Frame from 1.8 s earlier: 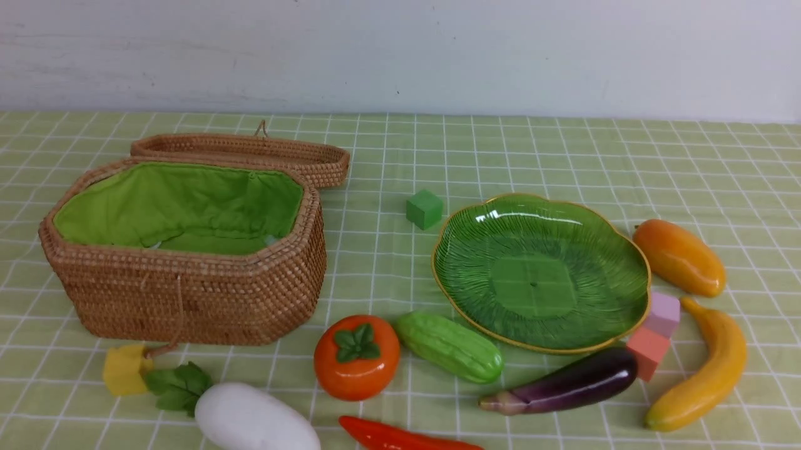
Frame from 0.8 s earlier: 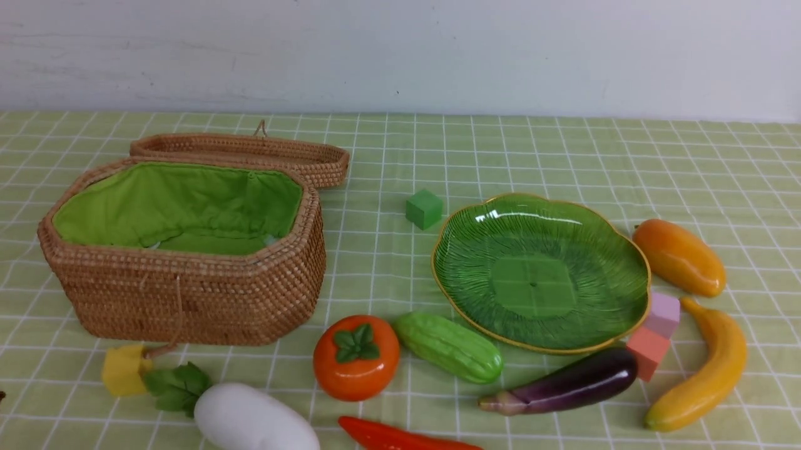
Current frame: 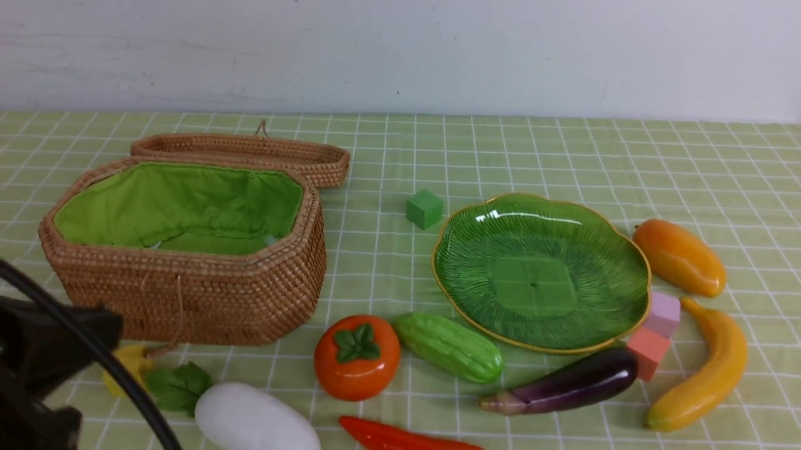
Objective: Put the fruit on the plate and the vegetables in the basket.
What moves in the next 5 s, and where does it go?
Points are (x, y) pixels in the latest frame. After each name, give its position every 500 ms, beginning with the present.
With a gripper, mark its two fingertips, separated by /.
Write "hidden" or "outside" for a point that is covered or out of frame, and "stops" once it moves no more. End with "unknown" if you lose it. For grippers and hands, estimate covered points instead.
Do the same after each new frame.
white radish with green leaves: (245, 418) (245, 418) (239, 429) (233, 440) (213, 423) (153, 177) (170, 174) (189, 208) (210, 244) hidden (210, 244)
orange persimmon: (357, 357) (357, 357) (357, 357) (357, 357) (357, 357) (357, 357) (357, 357) (357, 357) (357, 357) (357, 357) (350, 330)
robot's left gripper: (103, 327)/(103, 327) (207, 436)/(209, 443) (271, 376)/outside (263, 425)/outside (236, 406)/outside (175, 141)/(193, 201) (193, 145)/(199, 197) (179, 128)/(197, 193) (277, 226)/(290, 242) (379, 335)/(408, 389) (363, 316)/(386, 364)

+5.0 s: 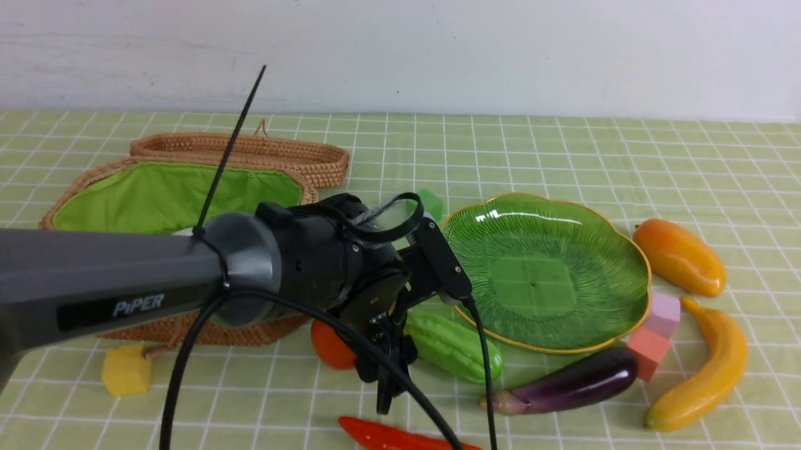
orange persimmon: (350, 330) (329, 325) hidden hidden hidden (549, 296) stops
red-orange carrot with leaves: (419, 441) (419, 441) (419, 441) (419, 441) (419, 441) (419, 441) (418, 442) (416, 444) (413, 412) (313, 262) (209, 167)
robot's left gripper: (363, 316)/(386, 364) (341, 310)/(363, 352) (496, 199)/(525, 243) (561, 238)/(574, 283) (547, 218)/(569, 279) (466, 294)/(472, 302) outside (450, 441)/outside (422, 413)/outside (356, 258)/(365, 310) (215, 112)/(224, 154)

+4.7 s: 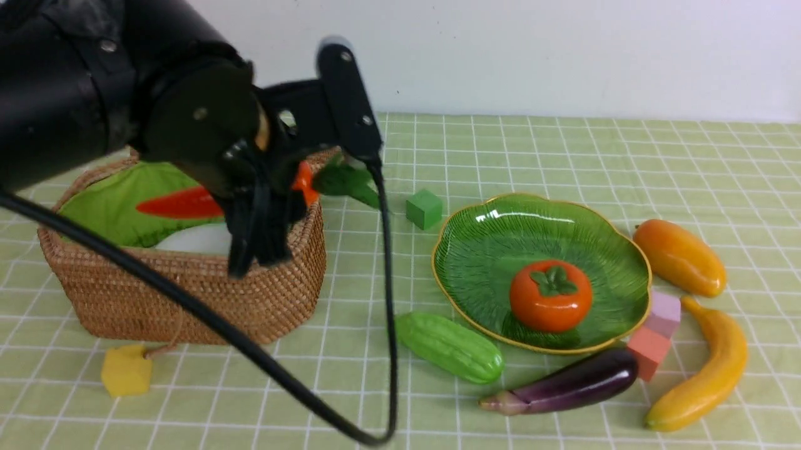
red-orange carrot with leaves: (263, 191) (173, 151) (206, 215) (202, 217) hidden hidden hidden (200, 217) (200, 217) hidden (200, 217)
green bitter gourd: (449, 346) (449, 346) (449, 346) (449, 346) (449, 346) (449, 346) (449, 346) (454, 352) (454, 357) (453, 331) (382, 195)
robot's left gripper: (271, 169)/(284, 215) (184, 136)/(192, 175) (165, 135)/(207, 188) (227, 159)/(241, 169) (296, 181)/(296, 181) (389, 280)/(389, 280) (441, 297)/(440, 333) (439, 324)/(431, 377) (433, 343)/(427, 385) (424, 318)/(422, 363) (346, 173)/(352, 225)
robot's right gripper: outside outside outside outside outside (779, 369)/(780, 363) outside outside outside outside outside

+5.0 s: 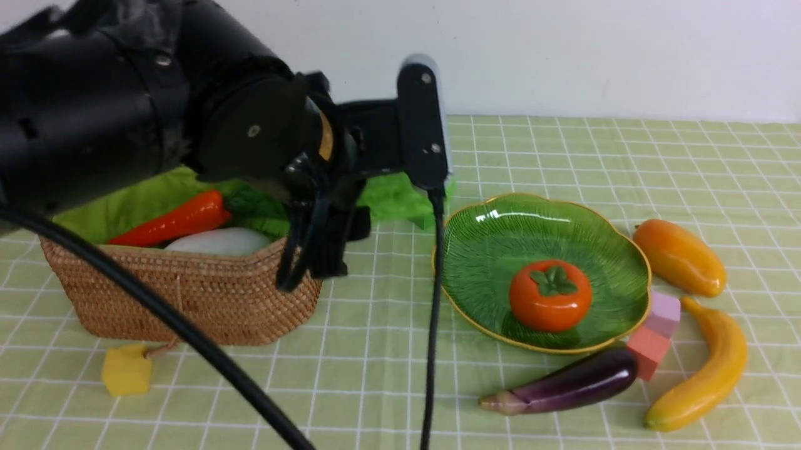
green bitter gourd: (382, 195) (188, 148) (192, 191) (225, 260) stops
purple eggplant: (567, 384) (567, 384) (567, 384) (567, 384) (567, 384) (567, 384) (567, 384) (573, 388) (578, 395) (572, 371) (338, 155)
robot's left gripper: (346, 173)/(352, 225) (153, 129)/(167, 174) (144, 126)/(172, 183) (192, 203)/(215, 208) (178, 355)/(178, 355) (189, 340)/(189, 340) (206, 352)/(206, 352) (209, 358)/(209, 358) (210, 361)/(210, 361) (164, 285)/(164, 285) (61, 177)/(61, 177)
robot's right gripper: outside outside outside outside (669, 313)/(676, 305) (617, 365)/(622, 351) (529, 438)/(517, 386) (531, 435)/(517, 386) (522, 435)/(516, 408) (498, 385)/(501, 359) (258, 143)/(271, 116)

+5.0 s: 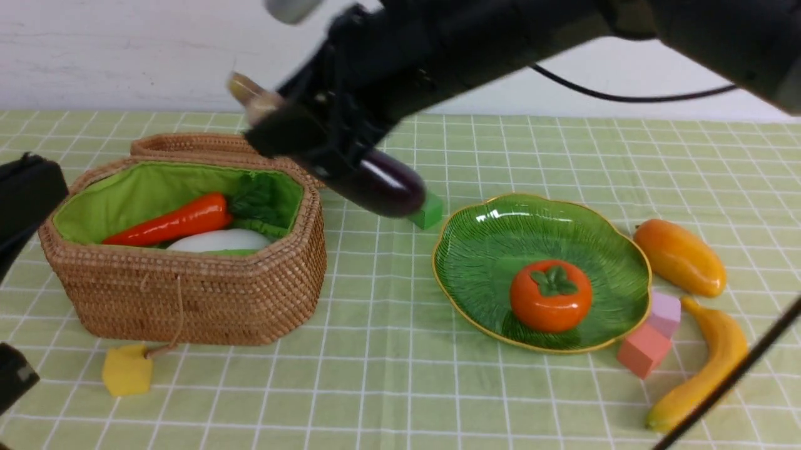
purple eggplant: (338, 155) (213, 121) (219, 153) (197, 207) (180, 234) stops
yellow banana: (708, 370) (708, 370) (708, 370) (708, 370) (708, 370) (708, 370) (707, 370) (704, 370) (698, 298) (654, 251) (582, 257)
robot's left gripper: (61, 177)/(61, 177) (15, 145)/(16, 145) (56, 190)/(58, 191) (69, 200)/(71, 201) (120, 244)/(122, 246) (233, 384)/(235, 387) (240, 401)/(241, 404) (241, 392)/(244, 397) (241, 391)/(244, 396) (238, 383)/(241, 388) (238, 383)/(241, 389)
robot's right gripper: (258, 143)/(271, 116) (141, 99)/(159, 74) (145, 96)/(164, 75) (125, 95)/(179, 48) (260, 212)/(260, 212) (560, 259)/(561, 259) (729, 330)/(776, 345) (677, 346)/(723, 364) (750, 330)/(790, 338) (598, 210)/(624, 201) (577, 220)/(613, 202)

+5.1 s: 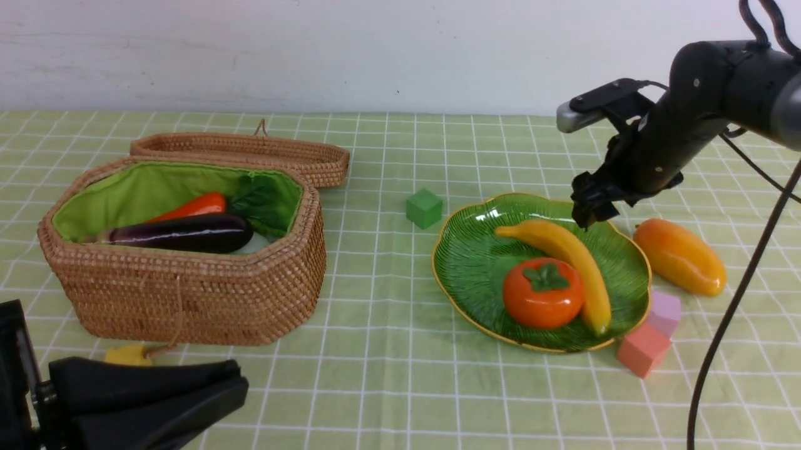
orange mango: (680, 256) (680, 256) (676, 241) (609, 227) (542, 214) (476, 200) (482, 227) (488, 255) stops
robot's left gripper: (238, 382)/(241, 389) (238, 383)/(241, 388) (235, 376)/(238, 381) (227, 358)/(230, 364) (202, 311)/(206, 317) (184, 285)/(190, 292) (177, 283)/(183, 290) (68, 229)/(70, 230) outside outside outside
robot's right gripper: (577, 219)/(620, 199) (713, 215)/(758, 195) (660, 267)/(697, 248) (658, 271)/(691, 255) (564, 193)/(599, 186) (458, 233)/(494, 218) (467, 239)/(511, 221) (558, 178)/(569, 174) (739, 301)/(742, 300) (800, 425)/outside outside

